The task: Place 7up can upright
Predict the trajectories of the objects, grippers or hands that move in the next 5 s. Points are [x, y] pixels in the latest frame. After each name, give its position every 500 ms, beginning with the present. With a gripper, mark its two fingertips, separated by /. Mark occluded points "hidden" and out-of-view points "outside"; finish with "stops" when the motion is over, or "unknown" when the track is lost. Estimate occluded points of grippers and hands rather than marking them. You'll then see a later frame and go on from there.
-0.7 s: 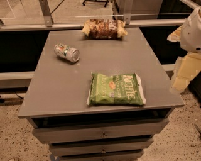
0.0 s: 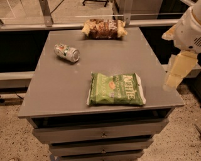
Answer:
robot gripper with yellow fingers: [168, 89]/[163, 37] [145, 83]/[144, 35] [122, 77]/[124, 32] [102, 71]/[107, 30] [87, 67]/[95, 30] [73, 62]/[83, 30] [61, 60]/[74, 31] [54, 59]/[69, 32] [51, 60]/[68, 35] [55, 59]/[69, 42] [59, 55]/[68, 43]

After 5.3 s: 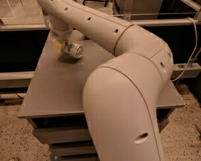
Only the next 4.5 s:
silver 7up can: [71, 48] [75, 43] [87, 35] [104, 34] [114, 38] [120, 42] [120, 45] [120, 47] stops
robot gripper with yellow fingers: [60, 53]/[68, 41] [62, 46]/[70, 35] [73, 35]/[80, 25] [92, 33]/[98, 22] [104, 36]/[111, 26] [111, 40]/[118, 30] [113, 43]/[120, 32] [114, 48]/[124, 33] [115, 58]/[129, 35] [121, 59]/[138, 34]

